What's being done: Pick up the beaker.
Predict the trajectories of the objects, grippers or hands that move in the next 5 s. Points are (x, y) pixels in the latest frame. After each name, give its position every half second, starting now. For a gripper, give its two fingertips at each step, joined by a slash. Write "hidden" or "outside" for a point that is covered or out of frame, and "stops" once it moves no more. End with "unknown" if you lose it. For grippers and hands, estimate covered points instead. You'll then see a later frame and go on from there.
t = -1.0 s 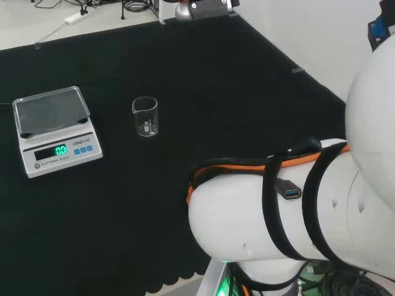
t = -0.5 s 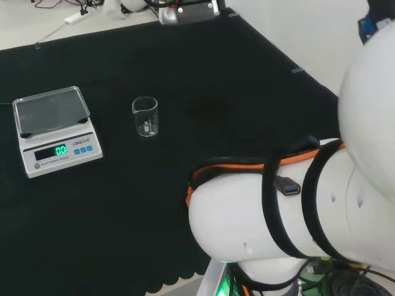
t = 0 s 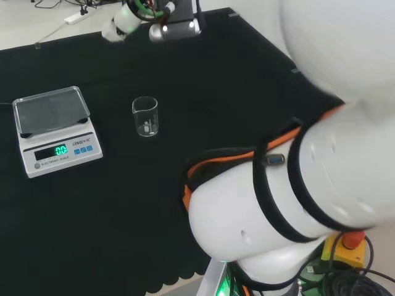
clear glass beaker: (146, 117) (146, 117) (146, 117) (146, 117) (146, 117) (146, 117) (146, 117) (145, 118) (145, 119) (143, 112) (133, 97)
robot gripper: (109, 37)/(173, 22) (109, 69)/(165, 53) (111, 89)/(160, 72) (115, 102)/(160, 84) (121, 113)/(161, 94) (133, 120)/(168, 99) (133, 127)/(160, 107) (137, 129)/(153, 111) (138, 128)/(149, 112) (136, 122)/(148, 108) (125, 107)/(138, 92)

